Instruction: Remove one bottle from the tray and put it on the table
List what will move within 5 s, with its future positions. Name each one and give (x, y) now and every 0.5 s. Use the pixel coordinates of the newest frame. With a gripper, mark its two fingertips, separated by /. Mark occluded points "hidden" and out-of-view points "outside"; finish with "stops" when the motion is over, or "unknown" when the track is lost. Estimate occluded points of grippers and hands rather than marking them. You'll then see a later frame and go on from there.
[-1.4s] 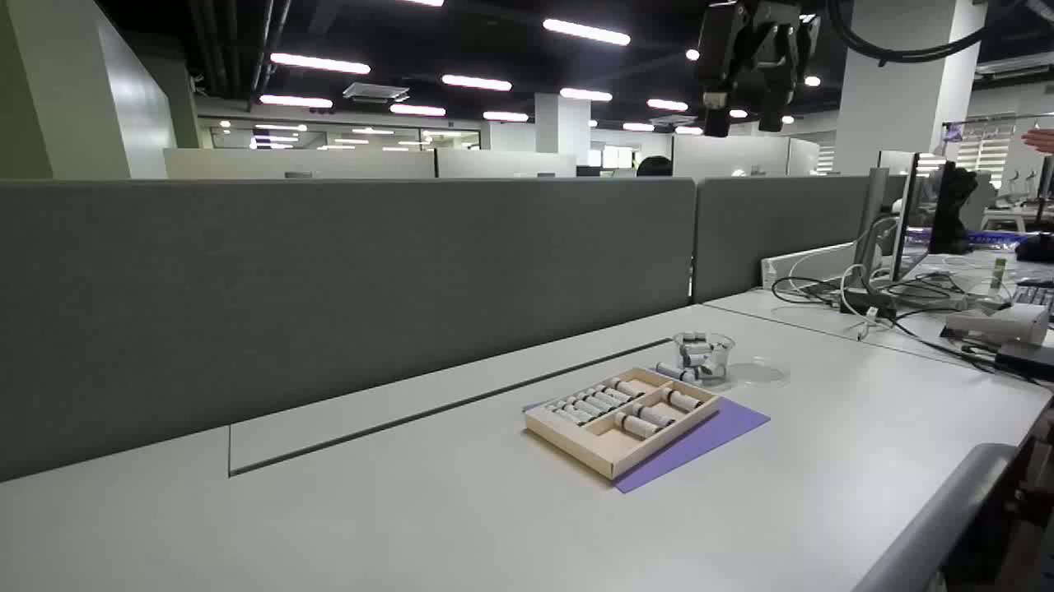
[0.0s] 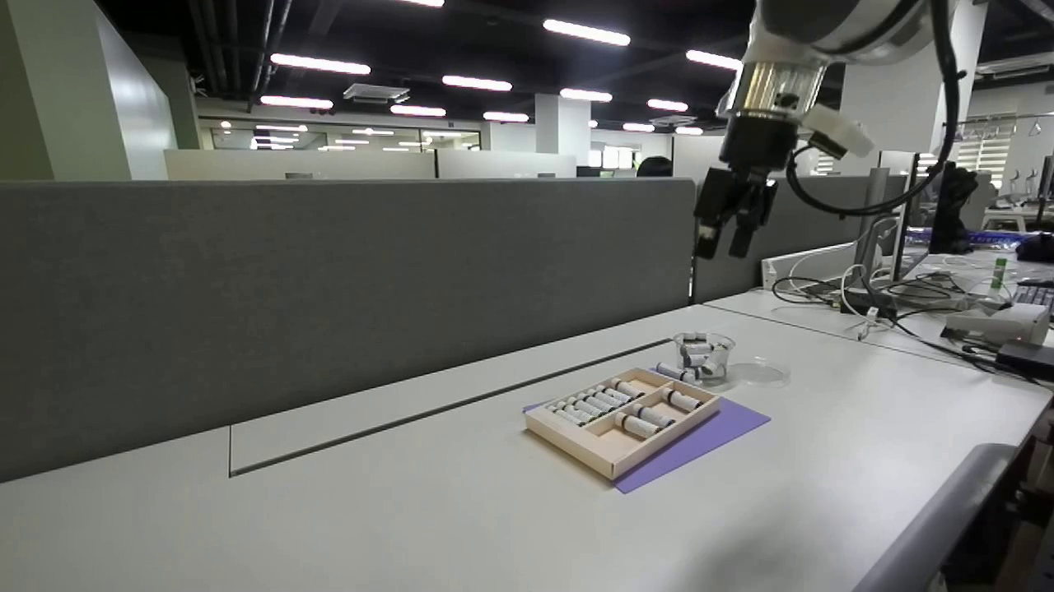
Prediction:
small white bottle with dark cap: (636, 426) (636, 426) (636, 426) (636, 426) (636, 426) (636, 426) (636, 426) (633, 427) (631, 426) (655, 395) (687, 353)
black two-finger gripper: (703, 258)/(738, 257) (701, 320)/(734, 313) (682, 340)/(715, 334) (654, 340)/(689, 337) (629, 382)/(662, 375) (618, 417)/(650, 406) (619, 430)/(652, 418) (623, 438)/(644, 426) (627, 434)/(641, 425) (651, 401)/(664, 394) (683, 358)/(696, 352)

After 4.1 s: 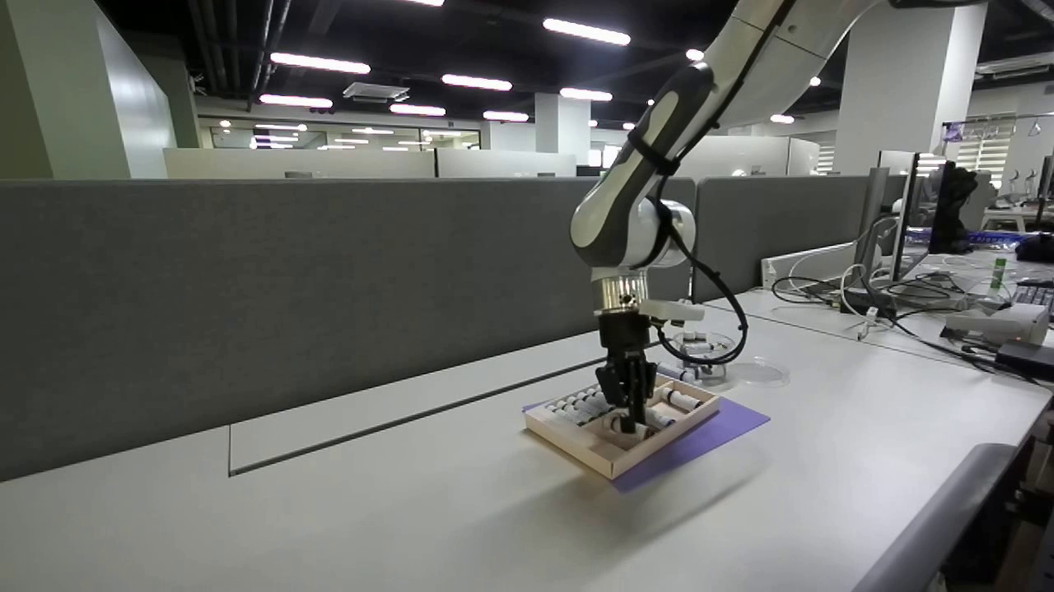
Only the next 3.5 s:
small white bottle with dark cap: (631, 426) (663, 384) (696, 342) (728, 304) (754, 324) (757, 338) (758, 347) (751, 367)
black two-finger gripper: (627, 433)/(641, 424) (659, 389)/(673, 383) (691, 346)/(705, 341) (723, 307)/(736, 304) (748, 326)/(762, 326) (751, 339)/(766, 341) (751, 347)/(766, 349) (742, 353)/(766, 358)

